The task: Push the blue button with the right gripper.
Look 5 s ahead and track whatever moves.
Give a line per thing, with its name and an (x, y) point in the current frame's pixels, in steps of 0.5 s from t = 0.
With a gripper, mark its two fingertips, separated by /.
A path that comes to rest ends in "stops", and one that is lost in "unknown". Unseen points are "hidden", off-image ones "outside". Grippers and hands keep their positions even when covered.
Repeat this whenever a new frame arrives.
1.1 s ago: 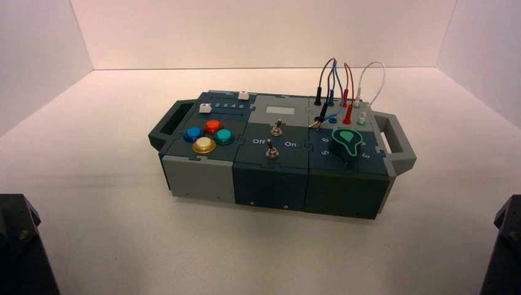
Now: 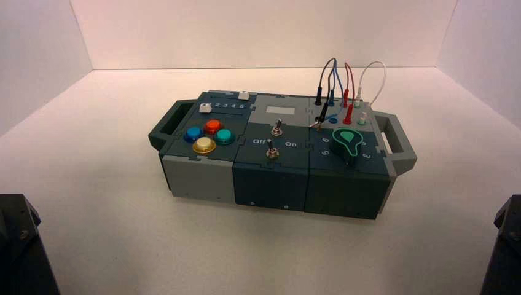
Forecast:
robot's left gripper: outside outside outside outside (54, 10)/(54, 10) (62, 20)/(62, 20) (77, 31)/(77, 31) (69, 30)/(69, 30) (50, 16)/(50, 16) (44, 14)/(44, 14) (44, 14)/(44, 14)
robot's right gripper: outside outside (294, 10)/(320, 7) (259, 58)/(276, 53) (229, 85)/(237, 82) (214, 98)/(214, 98) (204, 113)/(204, 113) (201, 120)/(202, 120) (198, 123)/(198, 123) (197, 127)/(197, 127) (195, 129)/(195, 129)

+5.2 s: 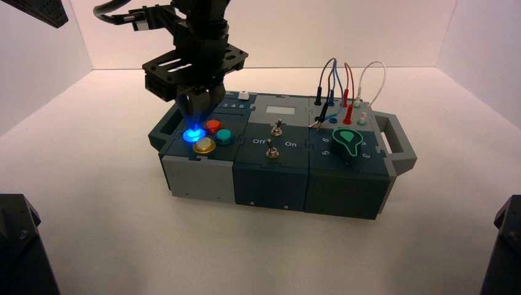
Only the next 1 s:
robot's right gripper: (194, 128)/(194, 128) (195, 126)/(195, 126) (194, 104)/(194, 104)

